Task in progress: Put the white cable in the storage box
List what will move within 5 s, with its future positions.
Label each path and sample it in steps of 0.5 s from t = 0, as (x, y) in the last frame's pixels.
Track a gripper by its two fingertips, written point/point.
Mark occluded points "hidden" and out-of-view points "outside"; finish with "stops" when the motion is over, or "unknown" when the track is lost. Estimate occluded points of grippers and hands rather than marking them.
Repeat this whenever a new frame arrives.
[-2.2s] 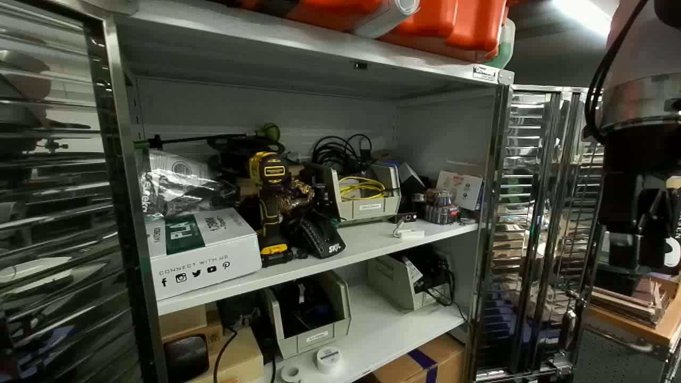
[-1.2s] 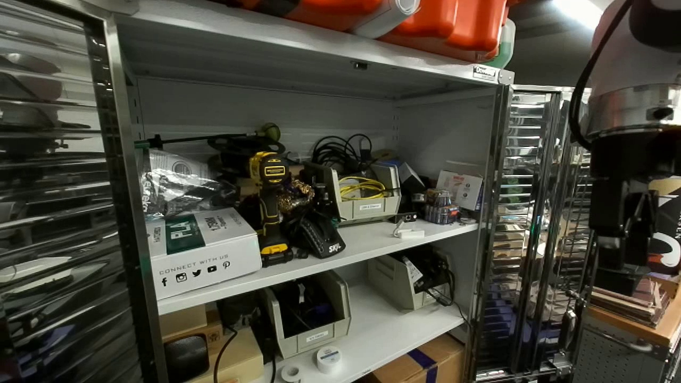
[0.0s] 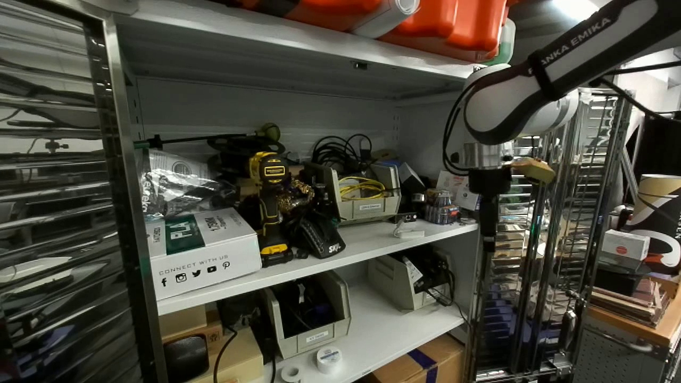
white cable with adapter: (408, 231) (408, 231) (408, 231) (408, 231) (408, 231) (408, 231) (408, 231) (408, 231) (409, 231) (412, 226) (422, 222)
gripper: (493, 236)/(492, 252) (444, 217)/(448, 235) (424, 215)/(435, 230) (423, 217)/(439, 230) (417, 224)/(434, 237) (410, 226)/(427, 237) (411, 230)/(428, 239) (411, 233)/(425, 241) (415, 236)/(420, 239) (418, 230)/(423, 233) (428, 226)/(432, 231)

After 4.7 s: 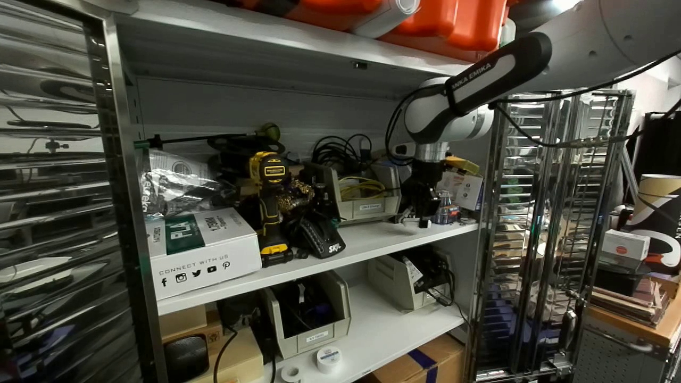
white cable with adapter: (414, 220) (429, 223) (432, 233) (406, 218) (389, 193) hidden hidden (360, 190) hidden hidden hidden
gripper: (419, 224)/(423, 228) (437, 228)/(440, 233) (442, 244)/(441, 250) (414, 227)/(408, 230) (388, 190)/(380, 191) (373, 167)/(364, 167) (370, 162)/(362, 162) (375, 166)/(356, 166) (375, 165)/(349, 163) (401, 175)/(374, 172) (448, 217)/(419, 217)

